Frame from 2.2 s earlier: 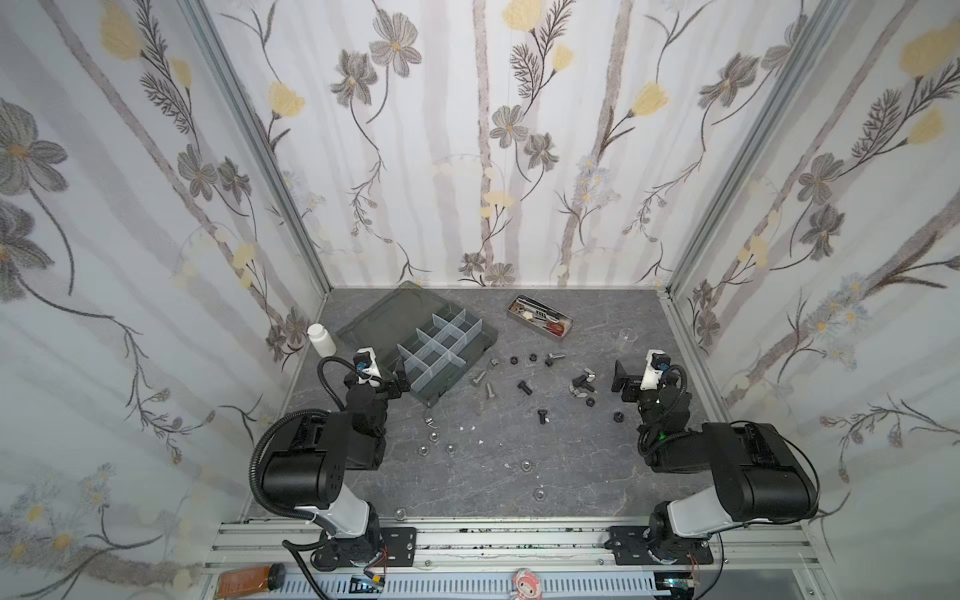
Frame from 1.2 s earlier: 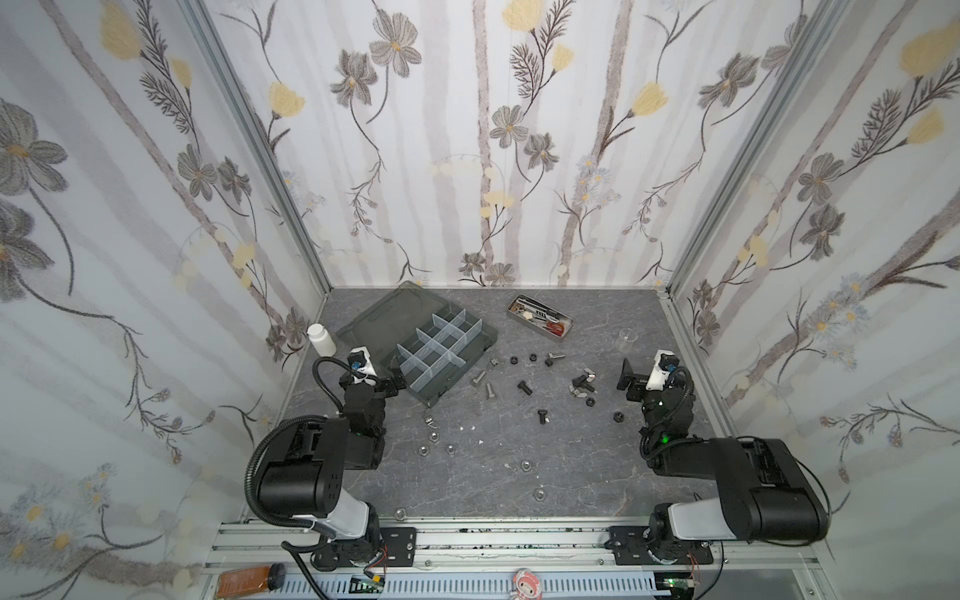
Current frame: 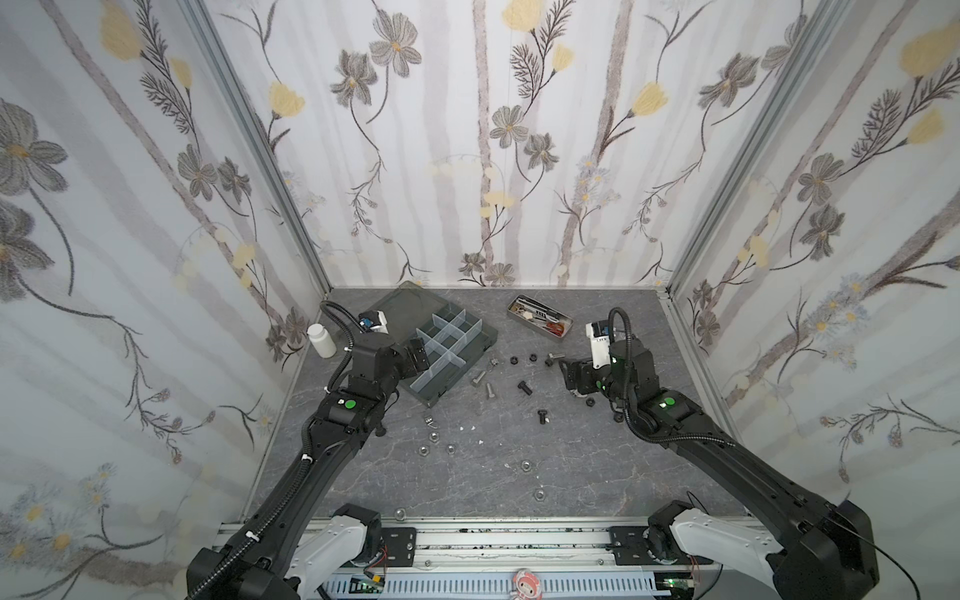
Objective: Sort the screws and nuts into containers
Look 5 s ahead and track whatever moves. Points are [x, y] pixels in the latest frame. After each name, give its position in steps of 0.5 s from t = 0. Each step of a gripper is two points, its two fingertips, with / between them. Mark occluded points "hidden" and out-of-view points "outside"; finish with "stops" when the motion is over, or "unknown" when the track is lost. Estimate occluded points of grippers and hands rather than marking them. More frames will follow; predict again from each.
black bolt: [525, 387] [525, 387] [525, 387] [525, 387] [525, 387] [517, 369] [500, 349] [481, 335] [472, 330] stops
left gripper: [418, 340]/[427, 364] [434, 345]/[440, 370] [441, 343]/[445, 368] [442, 343]/[445, 368] [441, 343]/[444, 369] [437, 343]/[440, 369] [434, 345]/[437, 370] [434, 347]/[437, 371] stops
right gripper: [567, 387]/[561, 361] [541, 394]/[535, 376] [530, 395]/[522, 382] [527, 394]/[519, 384] [525, 391]/[519, 384] [518, 374]/[511, 366] [502, 354]/[496, 346] [482, 340]/[476, 331] [474, 334]/[468, 325] [470, 332]/[463, 322] [473, 331]/[463, 315]

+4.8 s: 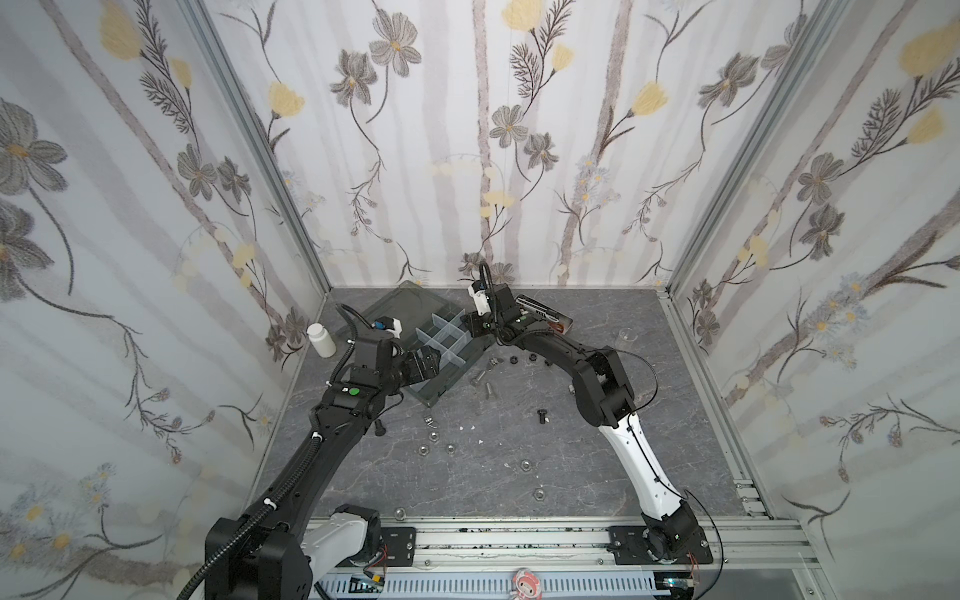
left gripper: [437, 349]/[439, 374] [449, 349]/[450, 376] [486, 364]/[485, 393] [532, 388]/[527, 411] [559, 409]/[555, 424] [559, 412]/[557, 427] [555, 418]/[554, 432] [555, 419]/[554, 428] [553, 411]/[551, 420] [531, 386]/[529, 395] [501, 354]/[499, 363]
right gripper: [473, 334]/[462, 319] [474, 325]/[465, 309] [528, 328]/[521, 307] [599, 347]/[598, 321] [630, 364]/[634, 336] [631, 367]/[636, 339] [631, 367]/[636, 339] [631, 367]/[636, 339] [629, 367]/[633, 338] [620, 367]/[621, 339] [588, 380]/[581, 352]

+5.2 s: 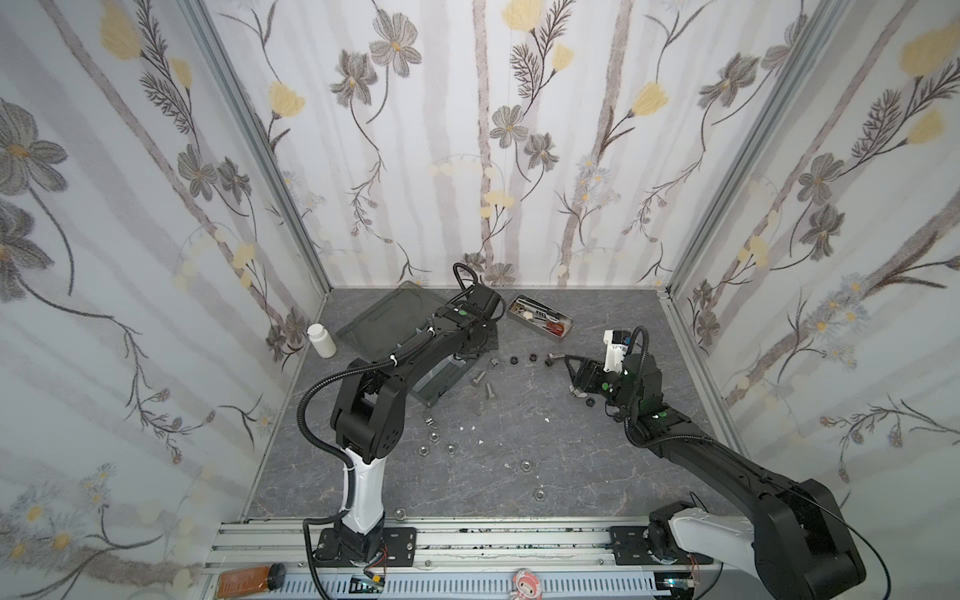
left gripper: [489, 340]/[487, 349] [480, 329]/[479, 338] [471, 318]/[470, 327] [477, 310]/[473, 323] [480, 302]/[479, 319] [479, 311]/[480, 333] [471, 330]/[472, 354] [463, 340]/[463, 366] stops
right gripper: [574, 385]/[566, 357] [568, 387]/[558, 361] [561, 388]/[550, 364] [565, 385]/[555, 361] [575, 381]/[568, 358] [583, 384]/[579, 365] [586, 388]/[582, 373] [583, 388]/[579, 376] stops

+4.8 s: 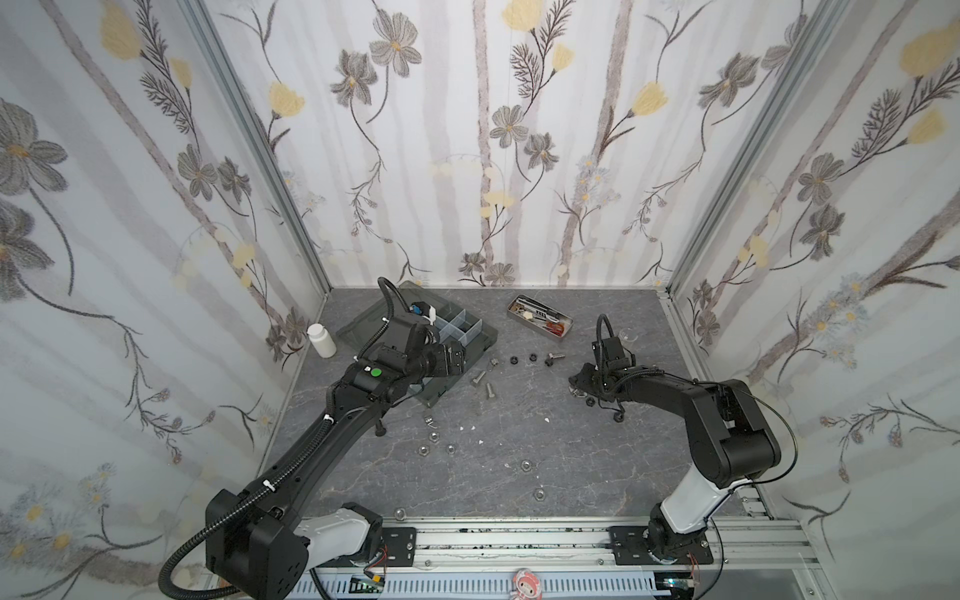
black bolt: [581, 381] [581, 381] [581, 380] [581, 377] [576, 367] [550, 350] [517, 333] [487, 320] [466, 318] stops
left gripper: [462, 346]/[462, 372] [462, 346]/[462, 372] [462, 346]/[462, 372] [462, 346]/[462, 372] [460, 349]/[460, 375] [456, 358]/[457, 382] [446, 361]/[448, 385] [437, 361]/[440, 384] [432, 362]/[437, 386] [430, 367]/[434, 391] [426, 371]/[430, 395]
right gripper: [576, 387]/[571, 378] [576, 386]/[571, 378] [579, 385]/[576, 377] [580, 382]/[577, 374] [576, 371]/[572, 363] [550, 354]/[546, 346] [517, 337]/[512, 330] [487, 325]/[482, 317] [466, 323]/[461, 315] stops

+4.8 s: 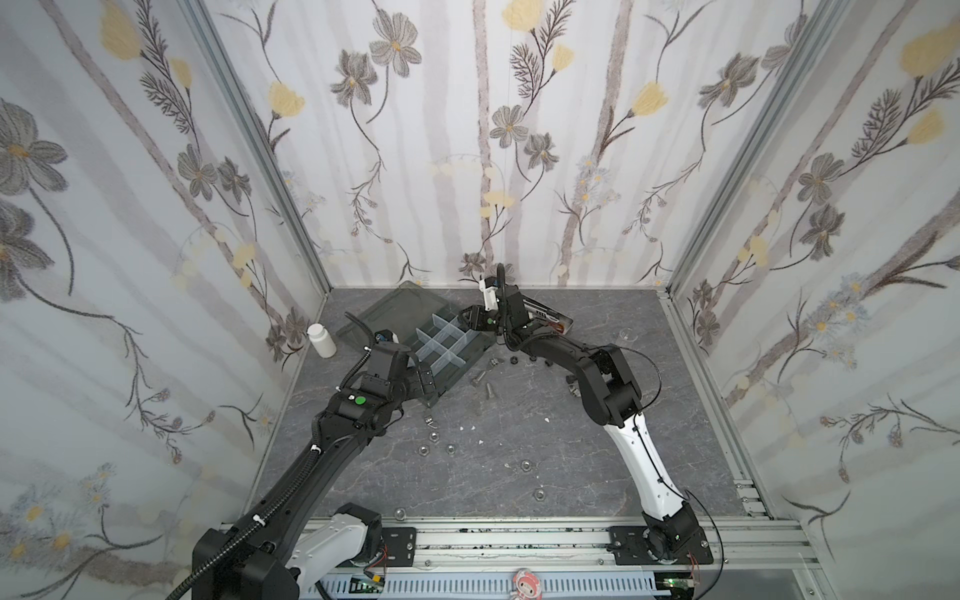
left gripper: [429, 369]/[434, 393] [421, 374]/[426, 397] [398, 380]/[406, 399] [387, 390]/[398, 406] [379, 404]/[391, 411] [377, 411]/[390, 415] [375, 418]/[387, 417] [378, 412]/[386, 411] [385, 384]/[393, 382] [392, 356]/[400, 353] [416, 335]/[424, 332]
right gripper: [465, 328]/[458, 315] [469, 323]/[459, 307] [492, 329]/[479, 308] [522, 339]/[504, 312] [540, 337]/[516, 303] [544, 337]/[520, 304] [545, 337]/[523, 304] [540, 338]/[519, 305] [536, 340]/[515, 307] [532, 341]/[511, 310] [528, 342]/[508, 311]

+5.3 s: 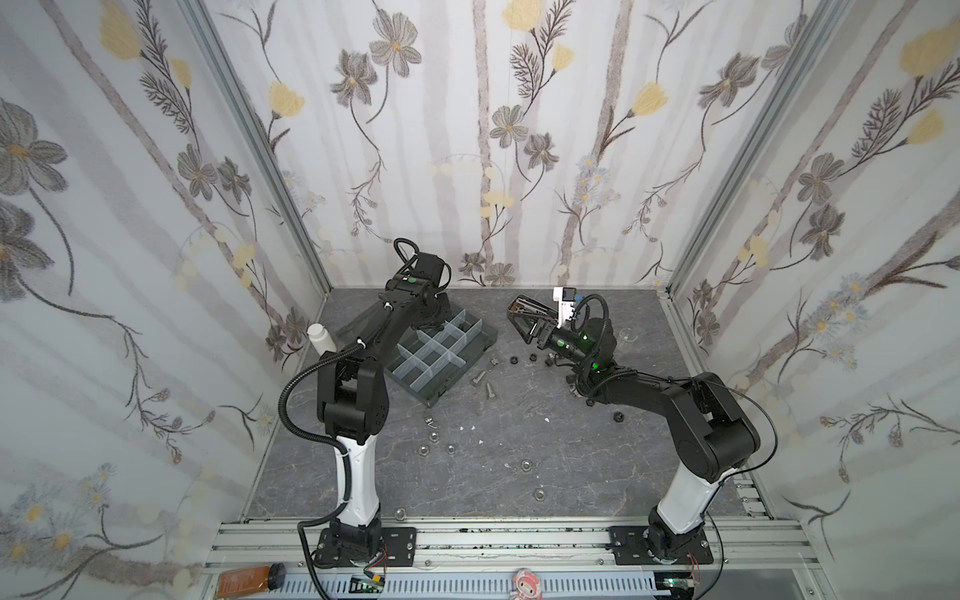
black bolt: [439, 327] [459, 322] [465, 322] [465, 323] [465, 324] hidden hidden hidden [465, 324] stops
left gripper: [434, 325]/[441, 322] [453, 319]/[461, 316] [460, 319]/[468, 316] [459, 320]/[469, 316] [458, 320]/[472, 316] [459, 317]/[470, 323] [461, 314]/[468, 330] [460, 319]/[464, 342] [456, 336]/[459, 360] [454, 345]/[458, 369] [454, 345]/[458, 369]
right gripper: [526, 342]/[507, 312] [525, 343]/[506, 315] [523, 343]/[503, 316] [522, 344]/[501, 317] [523, 346]/[503, 320] [537, 354]/[523, 329] [551, 361]/[543, 338] [562, 370]/[559, 346] [568, 380]/[567, 353] [567, 382]/[565, 359] [566, 382]/[564, 363]

